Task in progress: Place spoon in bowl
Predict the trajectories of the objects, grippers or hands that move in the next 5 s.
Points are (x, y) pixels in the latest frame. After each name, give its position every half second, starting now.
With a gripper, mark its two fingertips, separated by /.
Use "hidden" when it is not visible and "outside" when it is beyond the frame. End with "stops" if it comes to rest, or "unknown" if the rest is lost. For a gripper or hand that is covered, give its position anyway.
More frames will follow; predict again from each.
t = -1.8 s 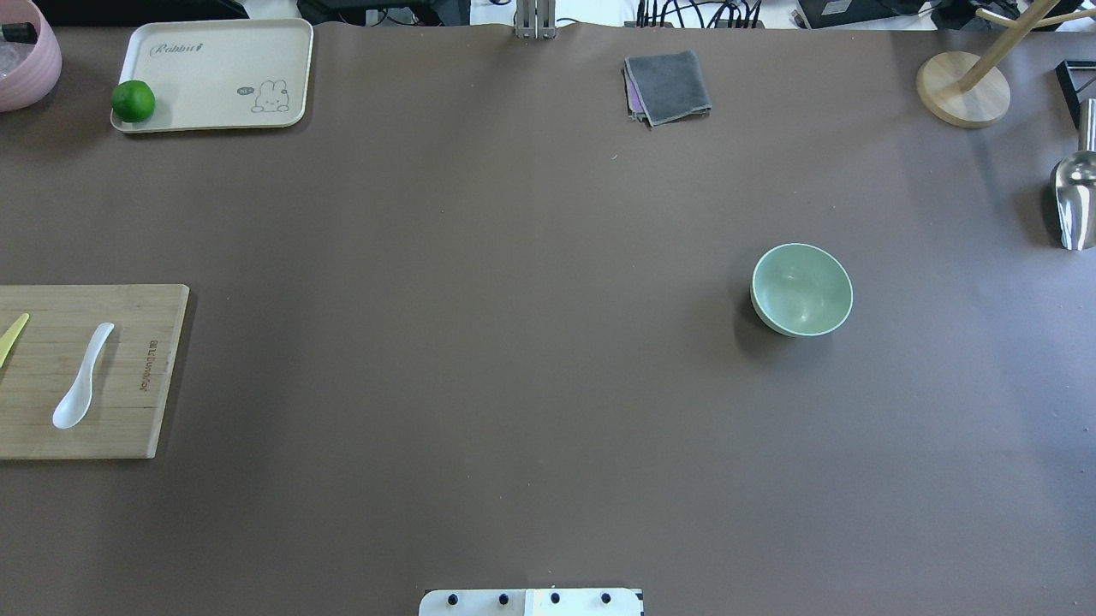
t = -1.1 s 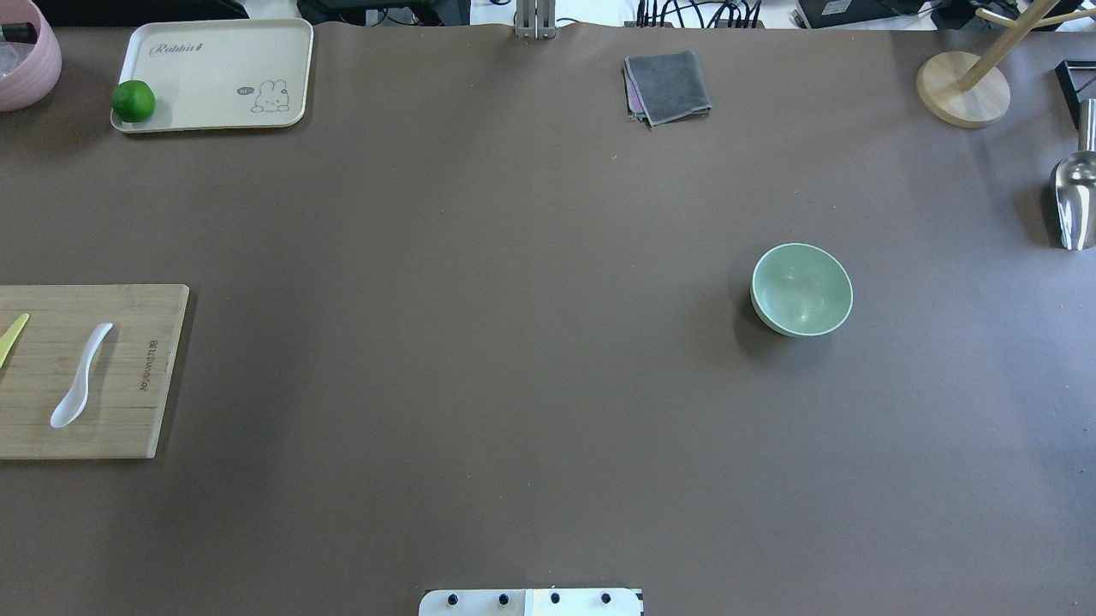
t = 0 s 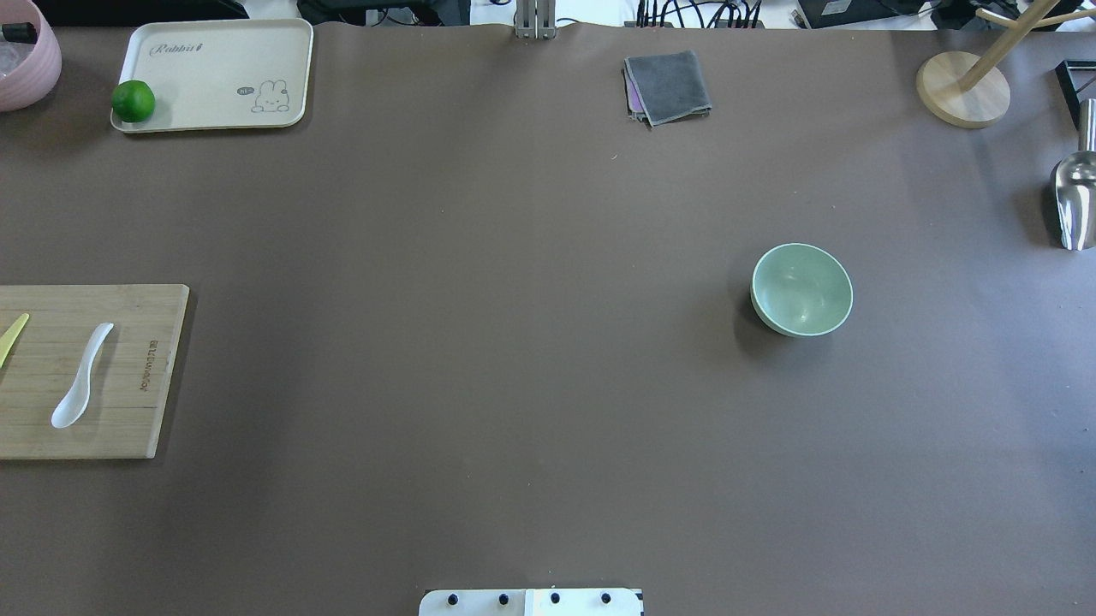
light green bowl: (801, 289) (801, 289) (801, 289) (801, 289) (801, 289) (801, 289) (801, 289) (797, 288) (780, 285) (694, 272) (593, 300)
robot's left gripper: outside outside outside outside outside (45, 270)/(112, 270) (72, 274)/(138, 275) (76, 278)/(141, 278) (70, 302)/(134, 302) (62, 336)/(113, 339) (65, 349)/(111, 351)
robot's right gripper: outside outside outside (1088, 231)/outside (949, 266)/(1010, 271) (866, 275)/(925, 284) (844, 283)/(900, 293) (831, 297)/(878, 307) (812, 295)/(824, 298) (686, 293)/(688, 294) (596, 337)/(598, 338)

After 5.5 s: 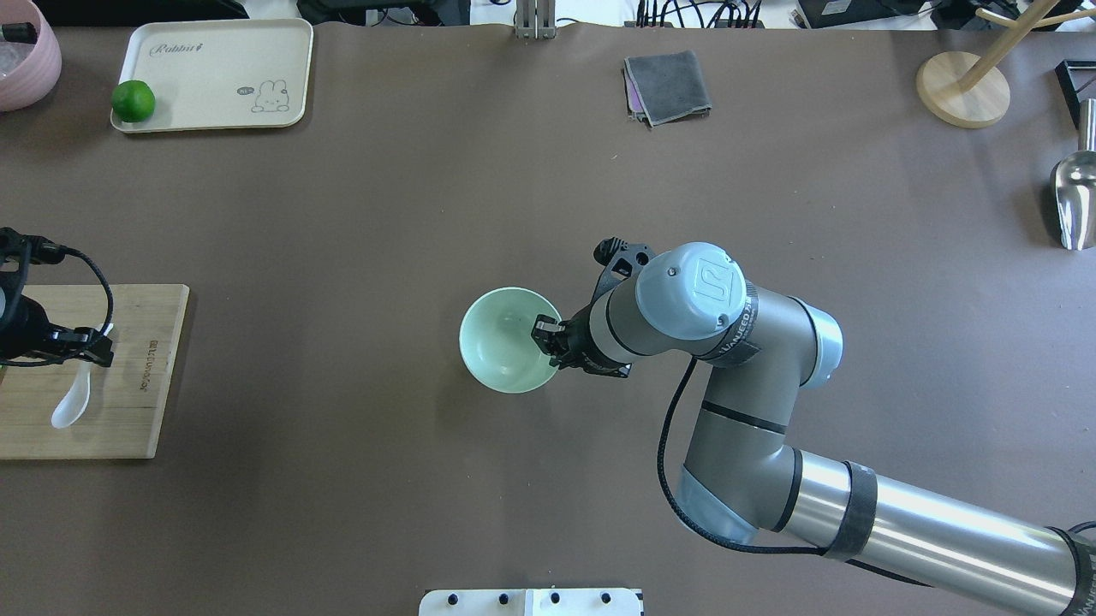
white ceramic spoon: (80, 378) (80, 378) (87, 376) (149, 351) (264, 307) (362, 320) (460, 332) (502, 338) stops
robot's left gripper: (64, 355)/(109, 358) (72, 358)/(109, 360) (89, 360)/(102, 360) (129, 338)/(140, 339) (269, 282)/(280, 281) (423, 297)/(434, 296) (479, 309)/(491, 308) (441, 298)/(496, 296) (264, 225)/(332, 237) outside/(60, 227) outside
robot's right gripper: (556, 359)/(558, 360) (547, 372)/(549, 373) (538, 362)/(564, 373) (585, 323)/(648, 351) (722, 288)/(786, 307) (854, 274)/(920, 285) (909, 278)/(976, 286) (938, 274)/(1005, 280) (1019, 259)/(1085, 262) outside outside

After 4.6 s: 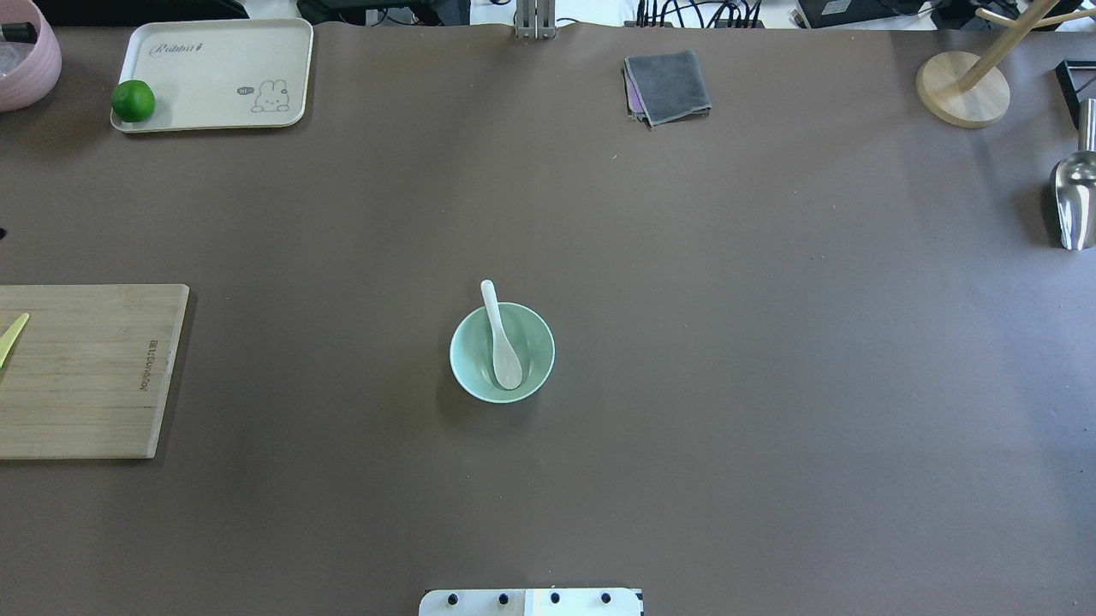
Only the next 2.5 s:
robot's left gripper: outside/(8, 237) outside outside outside outside outside

